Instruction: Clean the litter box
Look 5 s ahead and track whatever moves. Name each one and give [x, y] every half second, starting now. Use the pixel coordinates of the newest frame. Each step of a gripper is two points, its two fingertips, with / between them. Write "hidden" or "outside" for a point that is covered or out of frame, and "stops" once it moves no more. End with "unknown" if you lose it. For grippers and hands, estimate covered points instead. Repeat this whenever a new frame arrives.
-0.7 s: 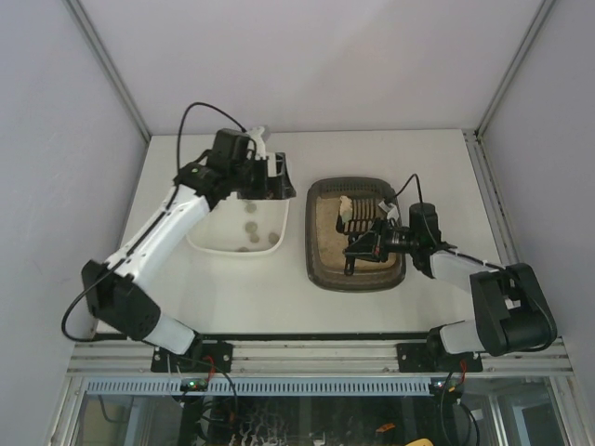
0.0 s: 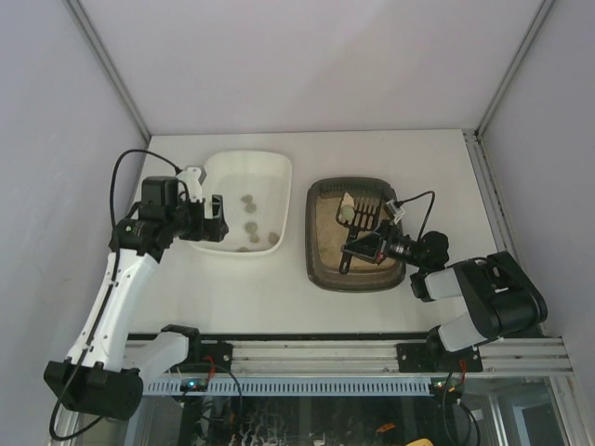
black slotted litter scoop: [356, 223] [353, 225] [350, 227] [350, 228] [341, 231] [342, 233] [352, 229] [354, 227] [325, 196] [299, 179] [294, 192]
grey-green litter clump: [347, 214] [346, 215] [346, 216] [341, 217] [332, 218] [332, 221] [343, 217] [346, 215] [316, 184] [280, 176] [243, 208]
robot's left gripper: [195, 225]/[227, 228] [177, 238]/[212, 245] [177, 243]/[210, 250] [178, 242]/[211, 249] [177, 242]/[211, 249] [178, 243]/[211, 249] [178, 243]/[211, 249] [178, 243]/[211, 249] [173, 243]/[206, 248] [161, 245]/[195, 247] [159, 245]/[194, 247]
robot's right gripper: [342, 244]/[342, 245] [343, 250]/[343, 251] [337, 250]/[337, 251] [336, 251]/[336, 252] [331, 251]/[331, 252] [343, 247]/[343, 248] [341, 252]/[340, 253] [344, 255]/[344, 255] [318, 232]/[318, 233] [285, 210]/[286, 210] [275, 226]/[276, 225]

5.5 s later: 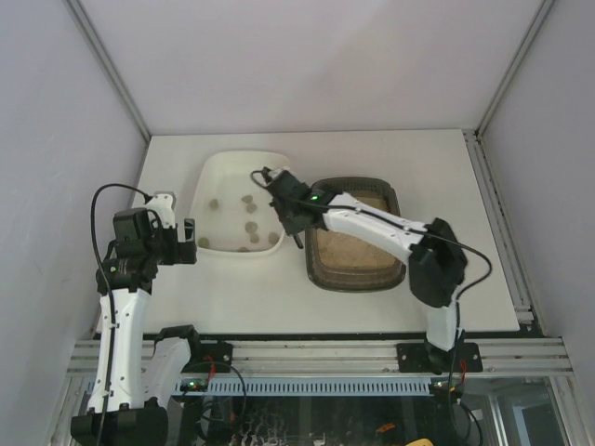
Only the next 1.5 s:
black slotted litter scoop: [287, 206] [343, 203] [348, 220] [344, 230]
robot's right gripper: [292, 226]/[294, 225] [350, 223]/[352, 223] [346, 254]/[347, 254] [334, 260]/[354, 264]

